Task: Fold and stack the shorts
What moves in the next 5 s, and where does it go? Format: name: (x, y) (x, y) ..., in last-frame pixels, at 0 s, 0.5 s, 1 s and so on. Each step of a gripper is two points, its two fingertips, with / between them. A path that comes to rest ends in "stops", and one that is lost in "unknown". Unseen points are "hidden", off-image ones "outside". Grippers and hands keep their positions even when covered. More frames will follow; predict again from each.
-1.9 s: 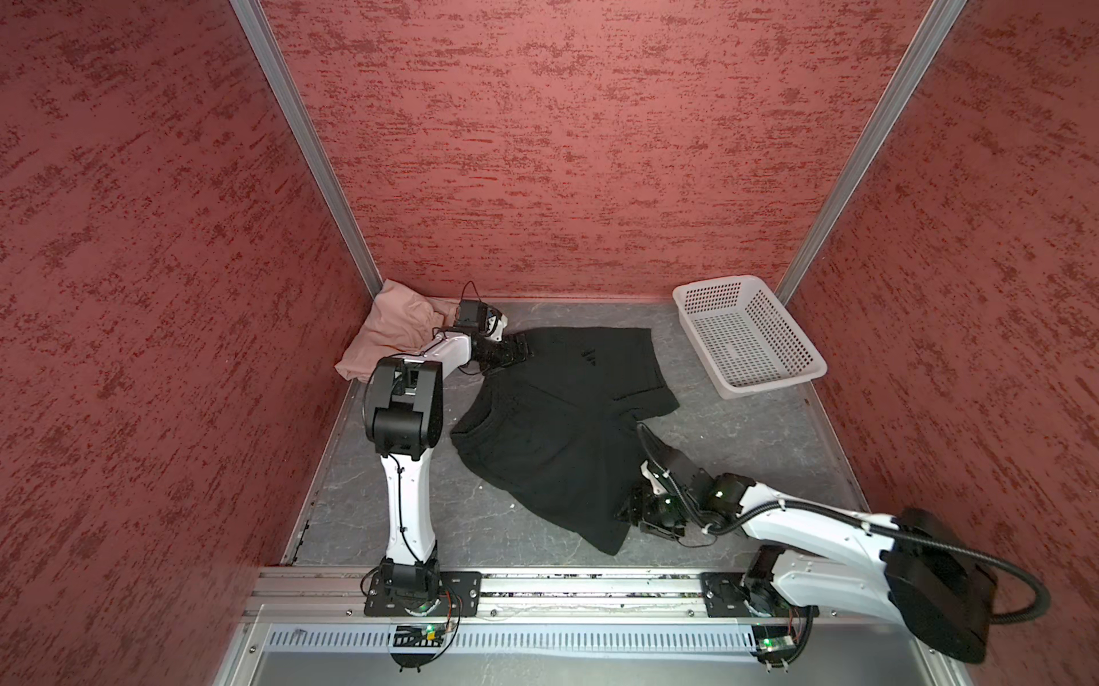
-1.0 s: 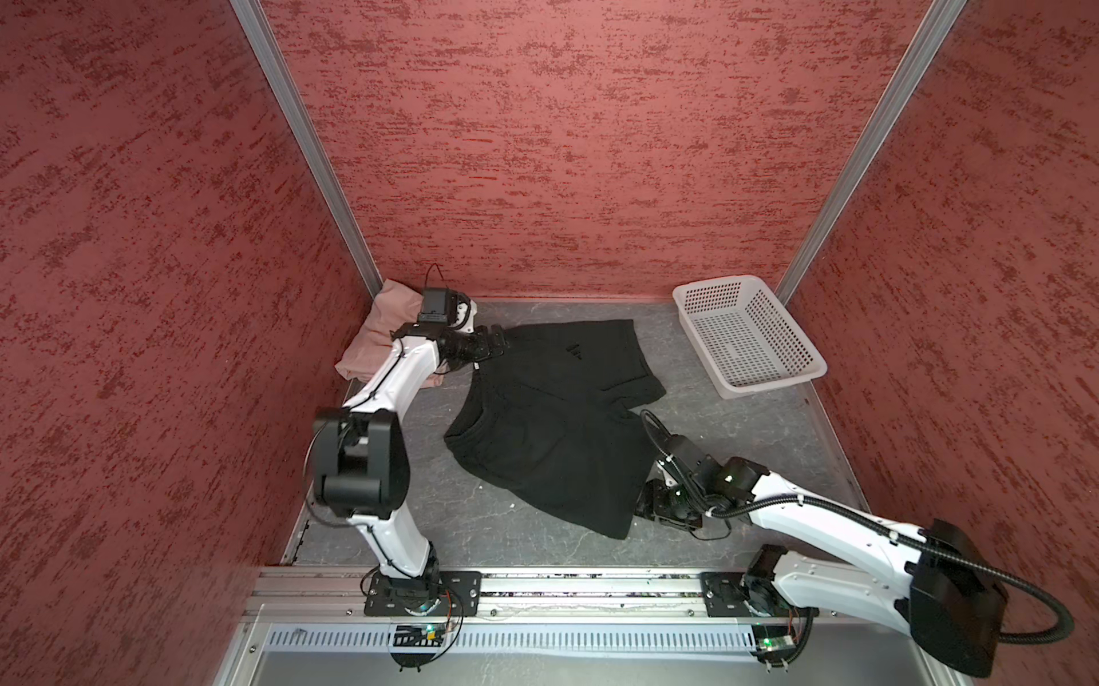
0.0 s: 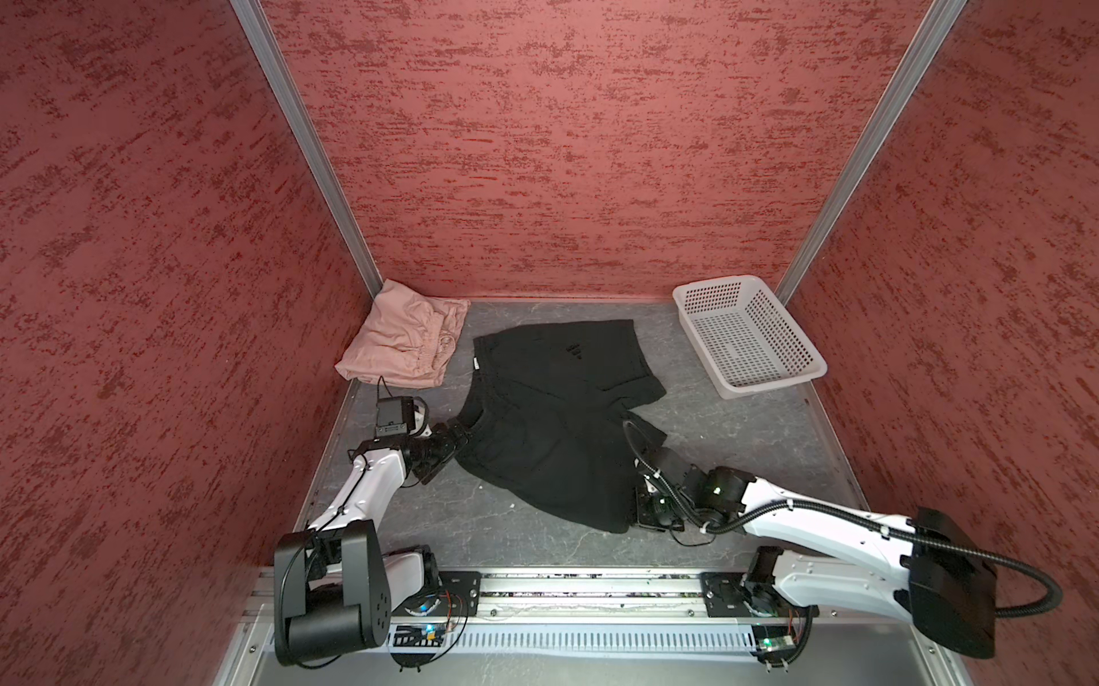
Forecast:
black shorts: (563, 415) (564, 415) (567, 415) (565, 414) (553, 412) (564, 394) (563, 382) (550, 376) (541, 376) stops
robot's left gripper: (445, 462)/(473, 435) (452, 459)/(474, 437) (460, 439)/(470, 429) (463, 437)/(464, 436) (452, 432)/(454, 431) (445, 413)/(446, 412) (443, 391)/(444, 390) (436, 371)/(437, 370) (417, 369)/(445, 344) (421, 408)/(448, 379) (426, 414)/(452, 385)
robot's right gripper: (627, 521)/(627, 521) (634, 519)/(635, 520) (640, 515)/(641, 515) (652, 508)/(653, 508) (671, 464)/(672, 464) (669, 372)/(670, 372) (636, 317)/(637, 317) (615, 300)/(616, 300) (597, 306)/(626, 304) (617, 365)/(649, 364) (612, 374)/(637, 375)

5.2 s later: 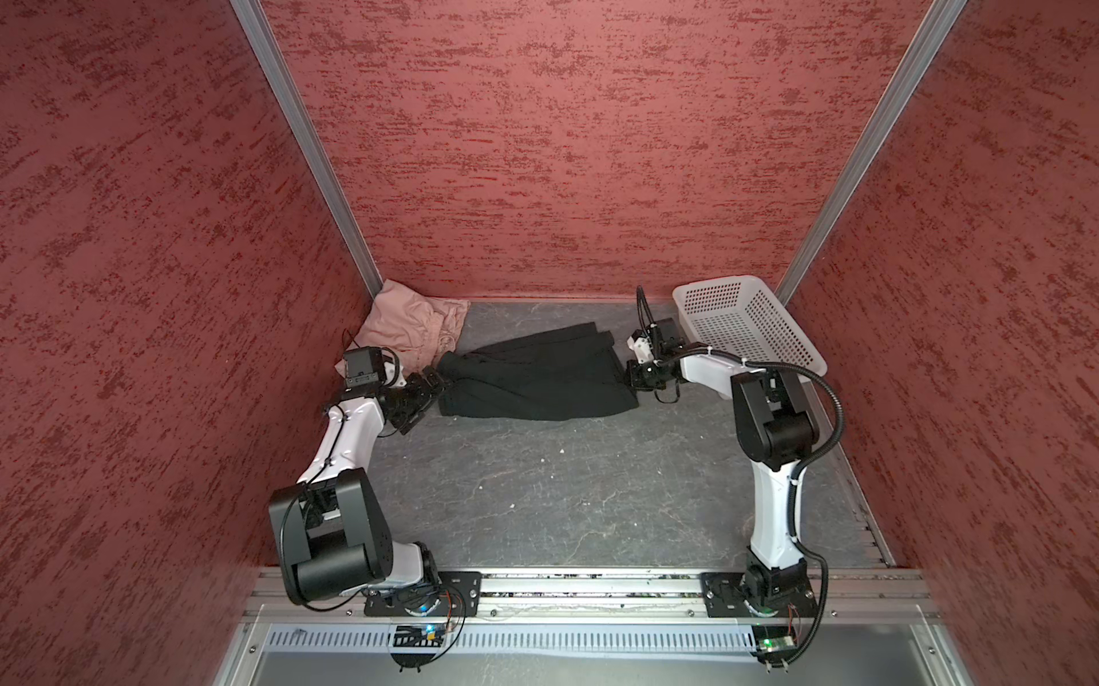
black shorts: (541, 376) (574, 401) (582, 408) (582, 408) (582, 408) (582, 408) (584, 408) (578, 404) (575, 403) (575, 404) (596, 412)
robot's left gripper: (424, 412)/(451, 383) (439, 409)/(472, 385) (460, 362)/(496, 354) (476, 358)/(504, 353) (469, 350)/(503, 344) (486, 356)/(518, 348) (523, 373)/(548, 366) (506, 356)/(530, 348) (503, 331)/(528, 320) (491, 379)/(519, 363) (487, 404)/(516, 386)
robot's right gripper: (623, 383)/(626, 383) (656, 428)/(660, 428) (652, 403)/(673, 410) (635, 391)/(647, 396) (632, 363)/(633, 364) (637, 358)/(638, 358) (637, 360)/(638, 361) (639, 361)/(647, 367) (637, 343)/(656, 351) (615, 443)/(628, 447) (655, 439)/(673, 448)

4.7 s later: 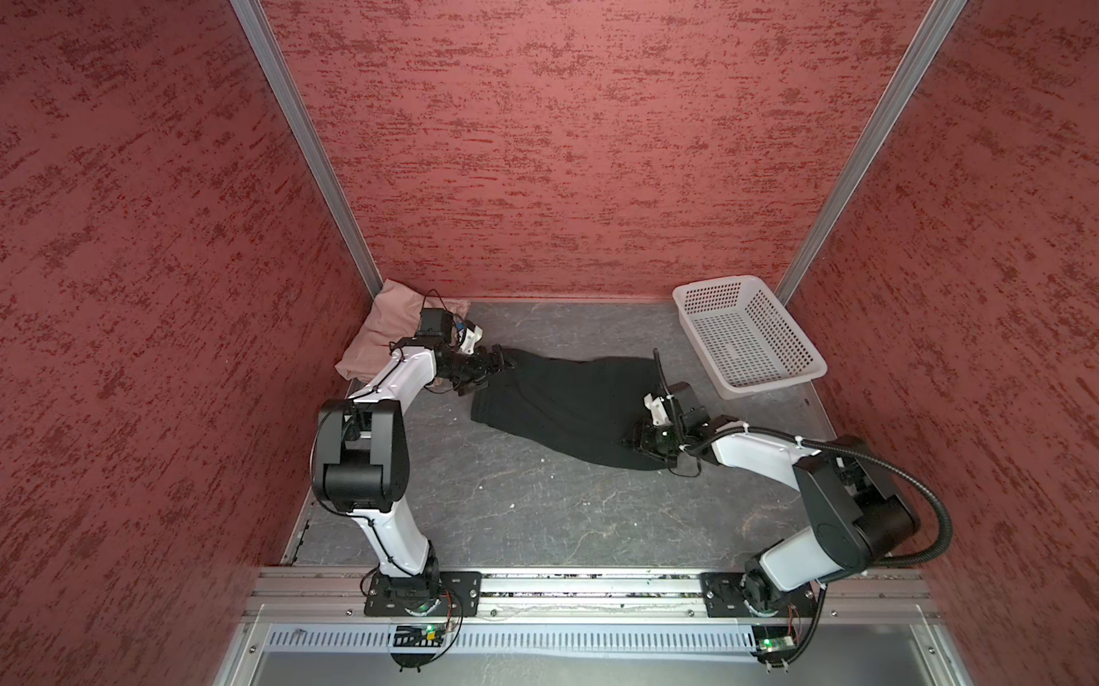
black shorts: (575, 405) (606, 415) stops
robot's left gripper: (488, 383)/(516, 367) (483, 408)/(510, 389) (429, 397)/(464, 379) (388, 400)/(423, 373) (386, 401)/(420, 374) (390, 400)/(422, 374) (398, 410)/(428, 383) (458, 434)/(476, 405) (488, 432)/(505, 405) (504, 436)/(522, 410) (519, 418)/(524, 411)
robot's right gripper: (622, 441)/(636, 447) (648, 421)/(666, 427) (548, 418)/(575, 397) (526, 442)/(547, 404) (513, 452)/(523, 412) (502, 442)/(510, 407) (507, 428)/(509, 424) stops

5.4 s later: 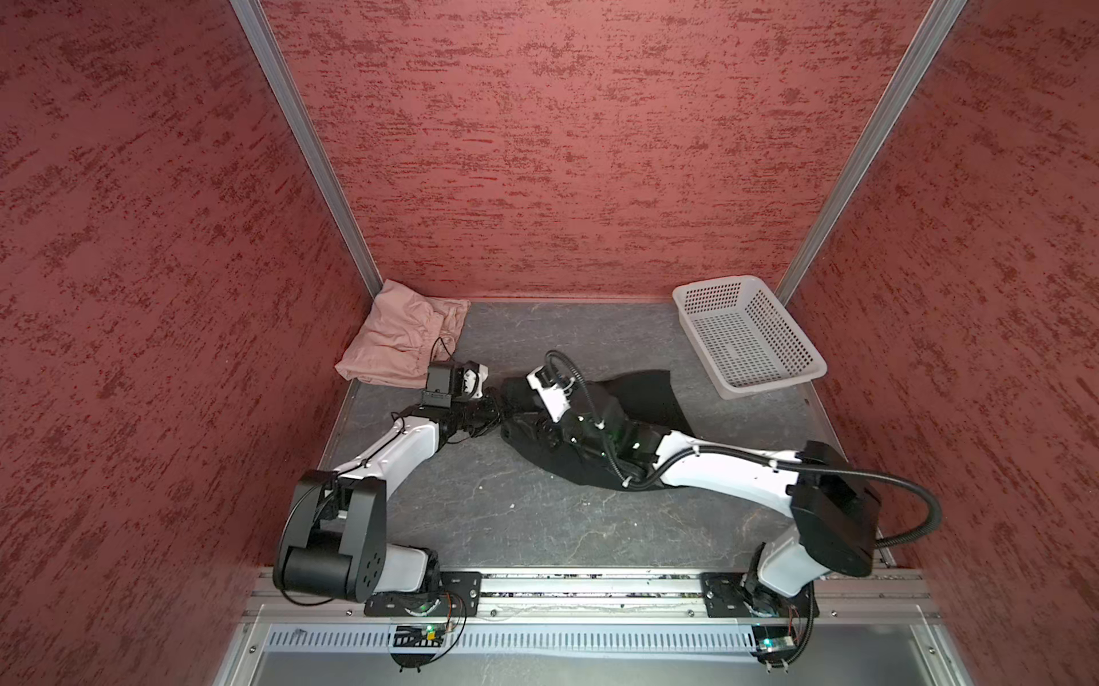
black shorts: (599, 429) (599, 444) (577, 444) (565, 445) (559, 447) (567, 450) (572, 452) stops
robot's left gripper: (516, 411)/(519, 408) (508, 420)/(511, 418) (492, 413)/(496, 410) (472, 398)/(477, 396) (486, 402)/(490, 401) (534, 412)/(539, 411) (573, 418)/(593, 414) (566, 391)/(610, 384) (467, 399)/(507, 380) (494, 432)/(530, 415) (509, 445)/(544, 429)
robot's right gripper: (516, 415)/(535, 399) (565, 401)/(572, 399) (537, 412)/(551, 409) (603, 418)/(627, 418) (619, 440)/(631, 441) (606, 439)/(612, 440) (601, 436)/(612, 438) (639, 422)/(656, 424) (564, 429)/(568, 427) (595, 457)/(601, 457) (598, 435)/(622, 434)

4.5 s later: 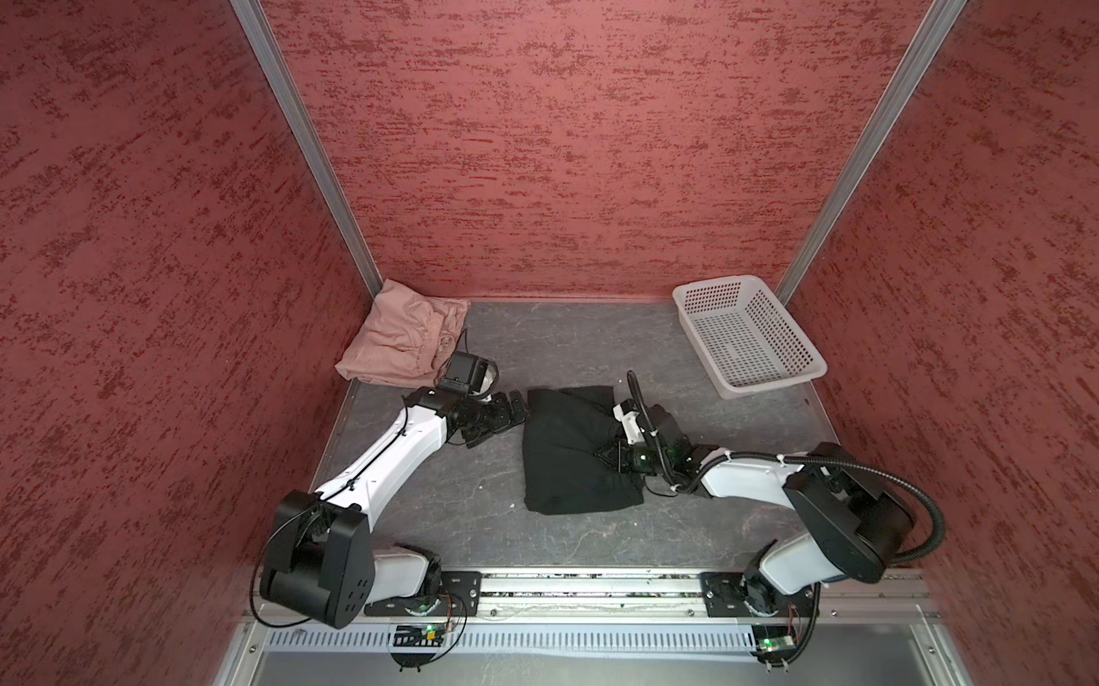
black shorts: (579, 451) (579, 451) (579, 451) (575, 451) (570, 451) (559, 443) (524, 381) (460, 309) (459, 350) (524, 396) (554, 422)
robot's left gripper: (494, 432)/(530, 415) (509, 445)/(544, 429) (514, 456)/(547, 439) (517, 459)/(549, 442) (522, 460)/(555, 445) (491, 424)/(525, 407) (437, 396)/(475, 377) (410, 407)/(451, 385) (410, 414)/(447, 389) (425, 411)/(459, 388) (481, 419)/(512, 403)
robot's right gripper: (595, 457)/(601, 457) (598, 435)/(622, 434) (608, 460)/(638, 460) (595, 447)/(621, 445) (595, 450)/(606, 450) (582, 440)/(585, 442) (537, 357)/(539, 359) (483, 295)/(484, 295) (473, 331)/(475, 331) (531, 368)/(535, 369) (580, 423)/(585, 425)

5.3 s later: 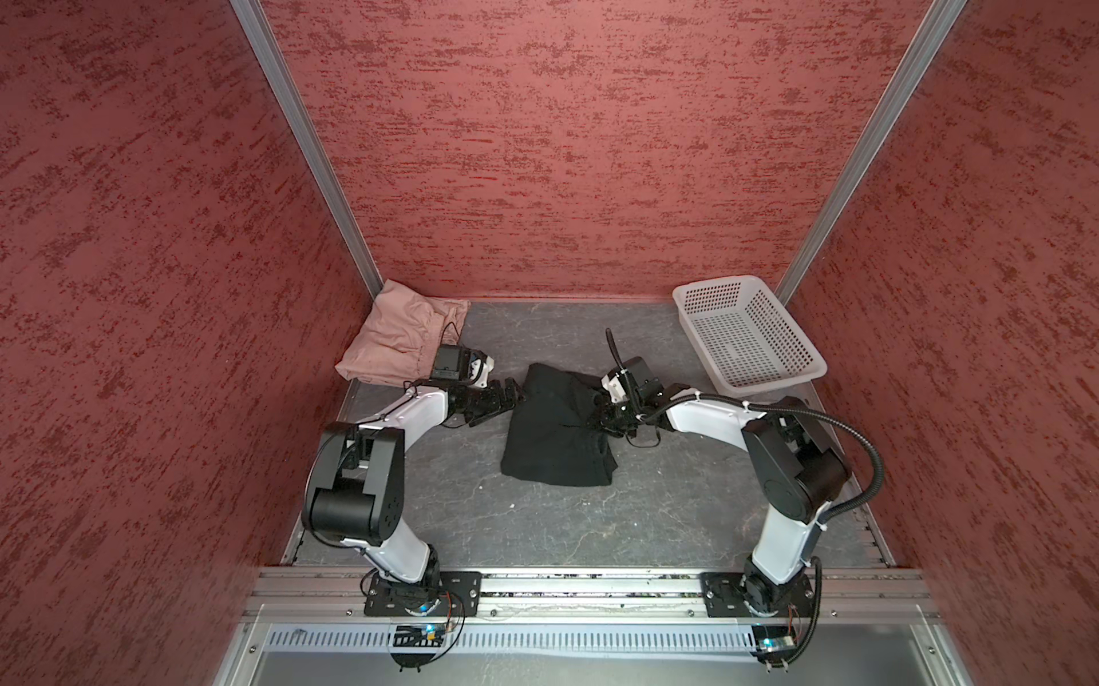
black shorts: (560, 427) (566, 430) (571, 433) (555, 417) (528, 390) (481, 355) (436, 331) (415, 331) (408, 339) stops
robot's left gripper: (497, 412)/(527, 399) (521, 428)/(548, 417) (540, 426)/(560, 419) (549, 419)/(551, 418) (524, 372)/(527, 372) (470, 338)/(474, 339) (425, 302)/(429, 302) (388, 317)/(392, 316) (358, 319)/(396, 314) (344, 290)/(391, 283) (407, 415)/(450, 404)
robot's right gripper: (587, 425)/(592, 427) (592, 432)/(596, 434) (596, 434)/(600, 436) (598, 435)/(603, 438) (592, 424)/(611, 433) (598, 429)/(615, 437) (598, 428)/(615, 438) (587, 421)/(604, 431) (595, 418)/(617, 428) (678, 364)/(712, 378) (722, 389)/(764, 404)

